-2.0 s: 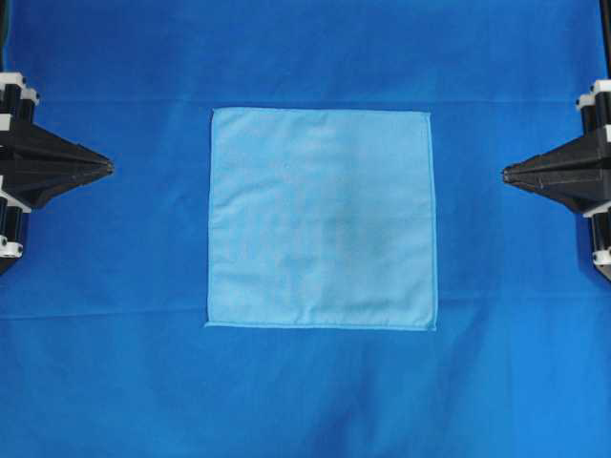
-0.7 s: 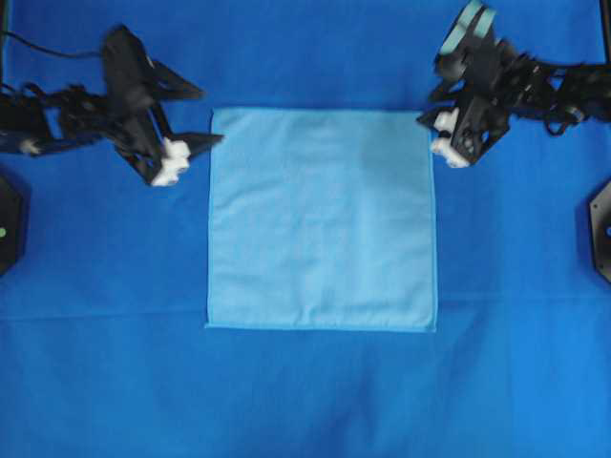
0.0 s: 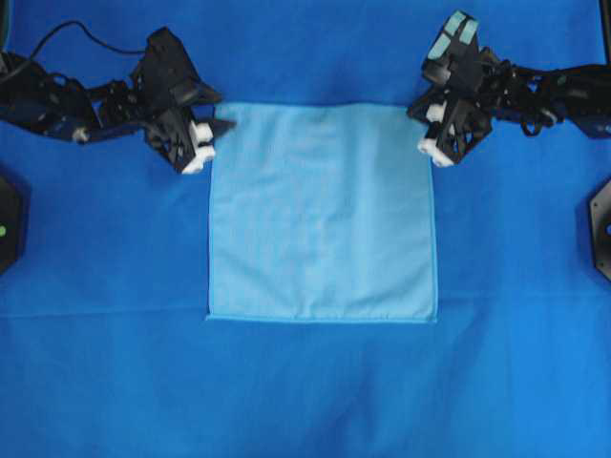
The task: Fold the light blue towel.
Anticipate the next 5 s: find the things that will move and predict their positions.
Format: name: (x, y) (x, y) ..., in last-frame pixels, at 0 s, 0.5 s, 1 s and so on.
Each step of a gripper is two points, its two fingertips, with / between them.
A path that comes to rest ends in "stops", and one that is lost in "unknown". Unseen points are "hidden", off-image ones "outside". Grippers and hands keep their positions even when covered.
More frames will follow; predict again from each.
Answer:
light blue towel: (322, 213) (322, 214) (322, 209) (323, 232) (323, 251) (323, 256) stops
robot's left gripper: (219, 100)/(234, 129) (223, 113)/(226, 120) (220, 104)/(223, 110) (216, 160)/(218, 168) (219, 242)/(218, 250) (229, 276)/(228, 284) (226, 281)/(225, 289) (227, 274)/(221, 308) (234, 244)/(228, 292) (232, 196)/(233, 241) (226, 194)/(228, 227)
robot's right gripper: (410, 118)/(419, 102) (414, 116)/(422, 102) (420, 100)/(429, 85) (411, 151)/(417, 135) (418, 245)/(422, 228) (420, 275)/(423, 258) (421, 290)/(423, 272) (422, 314)/(427, 272) (423, 281)/(433, 232) (420, 232)/(436, 188) (419, 220)/(435, 180)

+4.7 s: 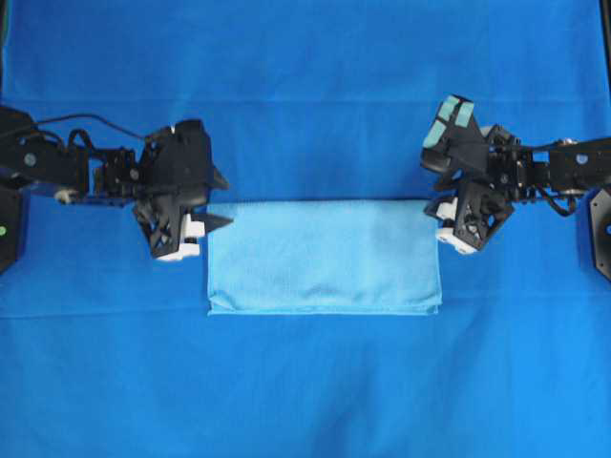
light blue towel: (324, 258) (324, 257) (326, 249) (332, 216) (340, 188) (353, 180) (367, 175) (383, 180) (433, 183) (376, 188) (356, 186)
robot's left gripper: (230, 185)/(233, 227) (222, 213)/(222, 221) (223, 211)/(223, 220) (236, 194)/(236, 203) (232, 180)/(232, 190) (272, 236)/(271, 247) (352, 276)/(350, 287) (399, 283)/(396, 294) (452, 295)/(449, 305) (337, 289)/(336, 298) (319, 287)/(318, 296)
robot's right gripper: (420, 221)/(437, 178) (423, 208)/(429, 192) (425, 207)/(431, 191) (449, 186)/(457, 167) (457, 174)/(464, 154) (455, 92)/(467, 74) (391, 38)/(403, 19) (401, 35)/(413, 17) (424, 53)/(436, 36) (336, 68)/(345, 51) (326, 70)/(334, 53)

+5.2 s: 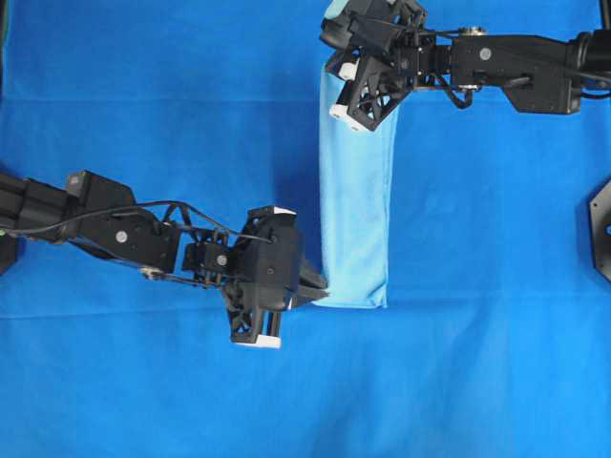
light blue towel: (356, 186) (336, 196) (335, 196) (335, 196) (334, 196) (334, 197) (334, 197) (333, 191) (336, 175) (337, 176) (337, 198)
robot's left gripper: (330, 288)/(329, 300) (321, 261)/(314, 320) (281, 177)/(281, 240) (196, 126)/(201, 191) (207, 130)/(212, 193) (272, 82)/(287, 138) (281, 78)/(301, 124) (289, 99)/(292, 105) (297, 84)/(300, 90) (292, 86)/(294, 92) (295, 150)/(296, 158)
robot's right gripper: (322, 71)/(330, 53) (319, 89)/(339, 40) (362, 137)/(377, 83) (436, 176)/(444, 121) (429, 169)/(440, 116) (394, 106)/(417, 61) (368, 119)/(389, 79) (376, 104)/(384, 89) (381, 89)/(390, 74) (383, 85)/(392, 69) (390, 147)/(398, 129)

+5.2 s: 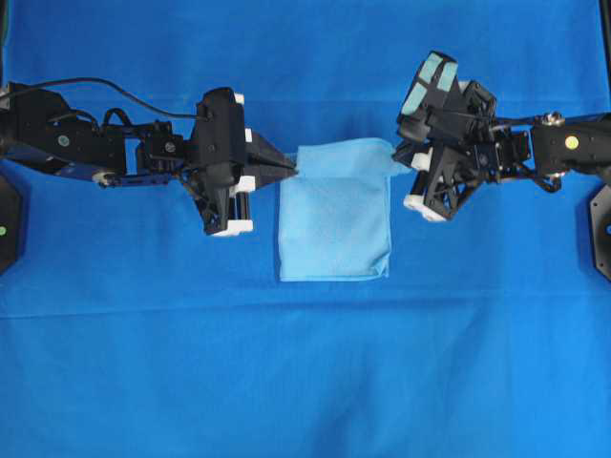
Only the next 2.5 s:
light blue towel: (337, 210) (335, 222) stops
robot's left gripper: (297, 170)/(297, 177) (287, 234)/(286, 242) (279, 249)/(278, 256) (287, 229)/(280, 285) (272, 216)/(262, 279) (183, 175)/(174, 246)
robot's right gripper: (394, 165)/(402, 147) (392, 222)/(399, 204) (384, 246)/(390, 228) (377, 267)/(390, 221) (400, 253)/(414, 199) (462, 212)/(474, 151)

